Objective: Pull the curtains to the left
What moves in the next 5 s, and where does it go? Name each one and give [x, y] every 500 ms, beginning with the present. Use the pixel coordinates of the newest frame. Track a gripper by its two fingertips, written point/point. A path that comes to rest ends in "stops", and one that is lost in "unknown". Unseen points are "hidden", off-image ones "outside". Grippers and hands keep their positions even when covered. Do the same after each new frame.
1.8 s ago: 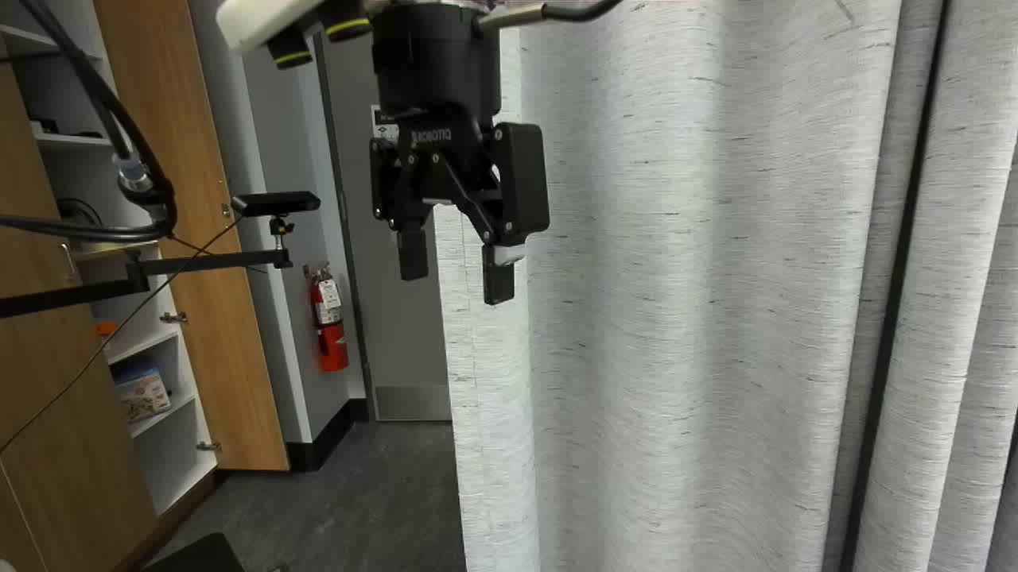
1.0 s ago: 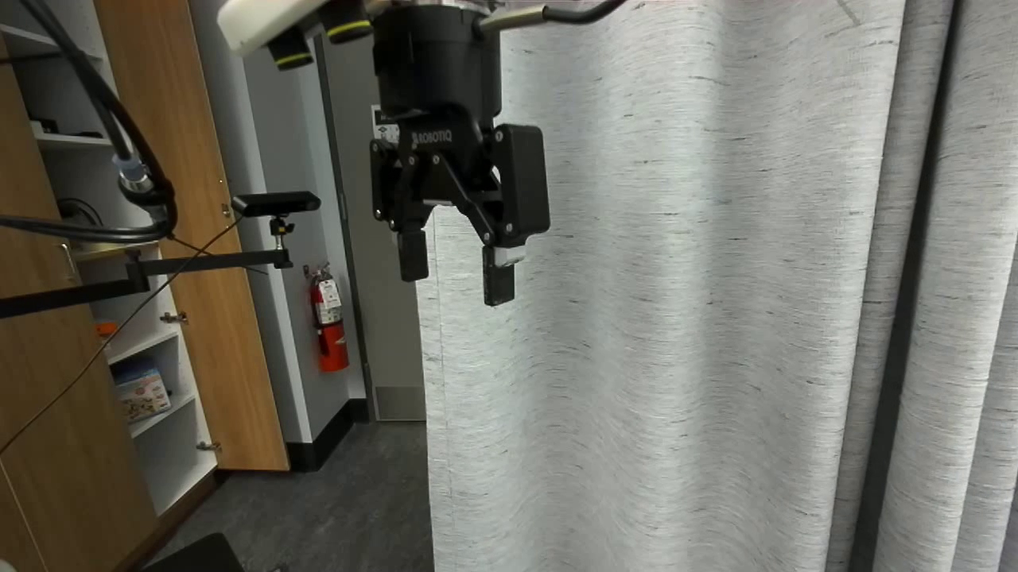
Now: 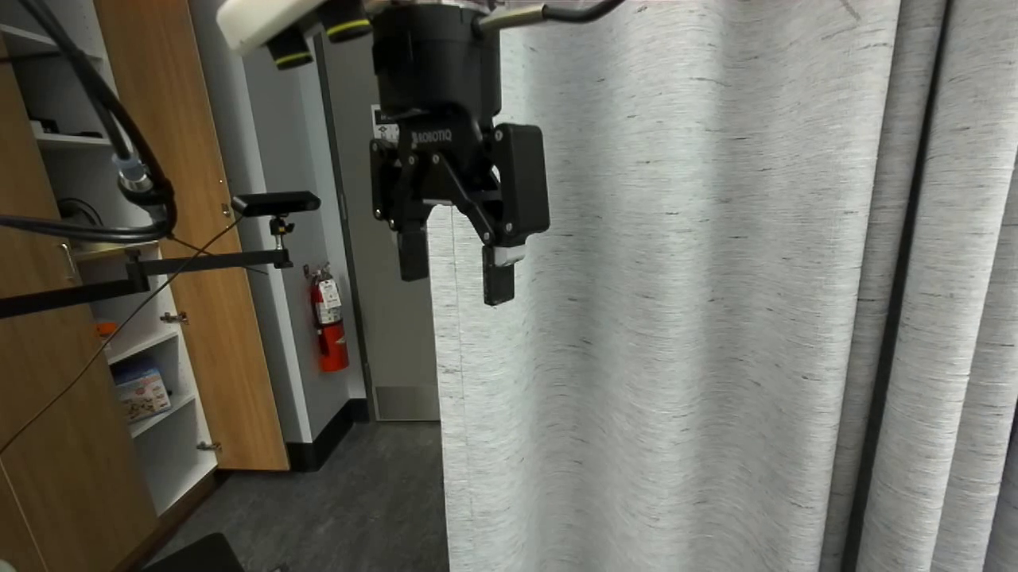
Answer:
light grey curtain: [724, 284] [722, 284] [721, 284] [722, 284] [722, 284] [721, 284] [721, 284] [722, 284] [723, 284] [729, 285] [749, 286]
black two-finger gripper: [414, 276]/[499, 300] [414, 277]/[499, 300] [414, 278]/[499, 302] [392, 281]/[485, 298] [313, 284]/[417, 301] [211, 253]/[320, 277] [168, 242]/[283, 266] [209, 252]/[313, 272] [289, 247]/[376, 258] [380, 238]/[449, 236] [428, 241]/[495, 235]

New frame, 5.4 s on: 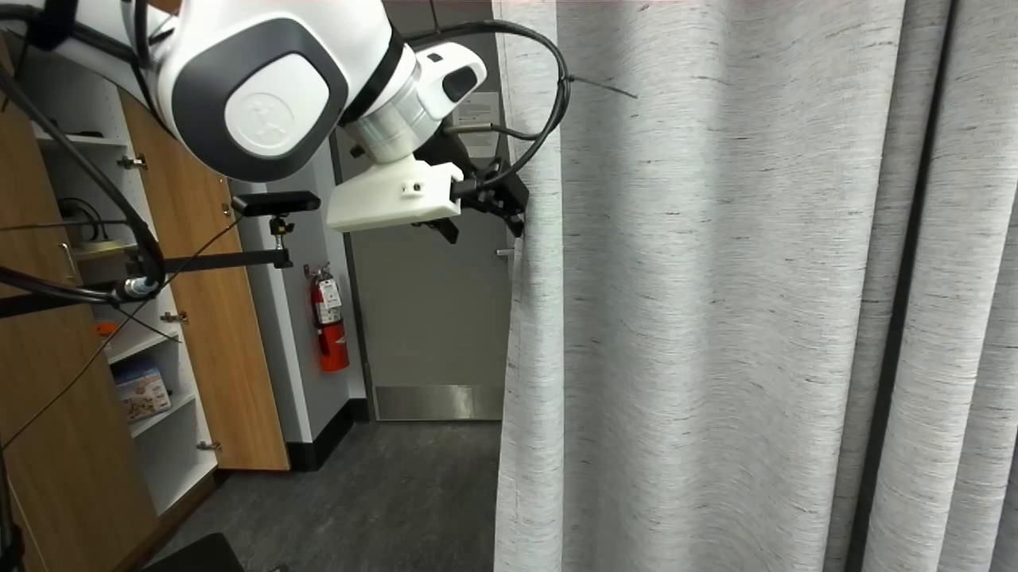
light grey curtain: [759, 286] [759, 285] [759, 285] [750, 284] [736, 283] [699, 284] [647, 286] [608, 282] [583, 278] [562, 279] [544, 282]
black two-finger gripper: [452, 241]/[519, 234] [476, 248]/[541, 241] [501, 255]/[564, 248] [497, 263]/[543, 258] [474, 271]/[492, 270] [401, 270]/[409, 270] [296, 261]/[304, 262] [205, 252]/[213, 254] [125, 235]/[134, 236] [88, 220]/[98, 221] [77, 210]/[87, 210]

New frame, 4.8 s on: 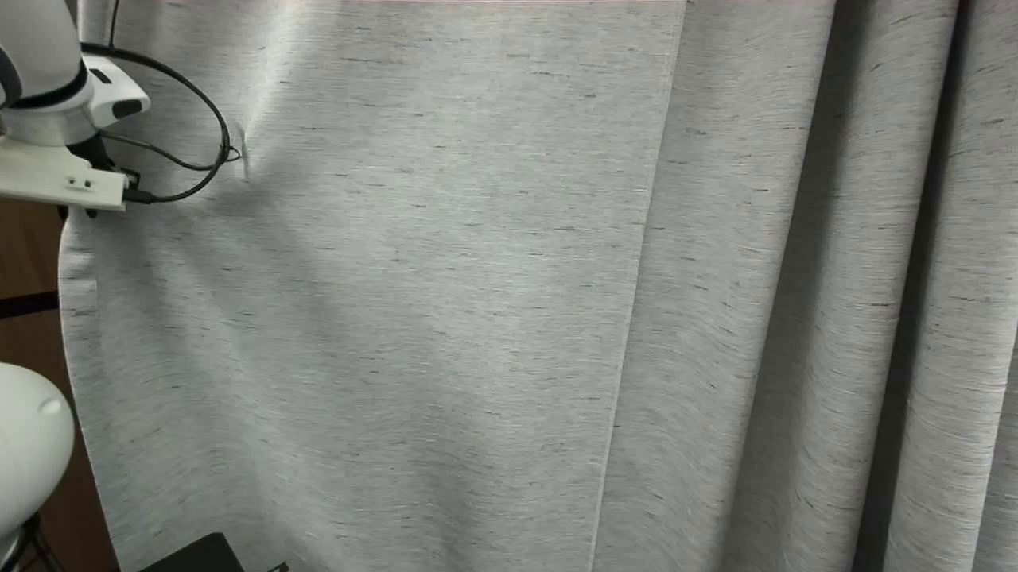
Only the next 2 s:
light grey curtain: [549, 281] [539, 282] [533, 280] [532, 280] [520, 283]
black two-finger gripper: [83, 214]/[92, 214] [66, 207]/[75, 207] [43, 207]/[53, 207] [38, 236]/[52, 238] [3, 273]/[51, 283]

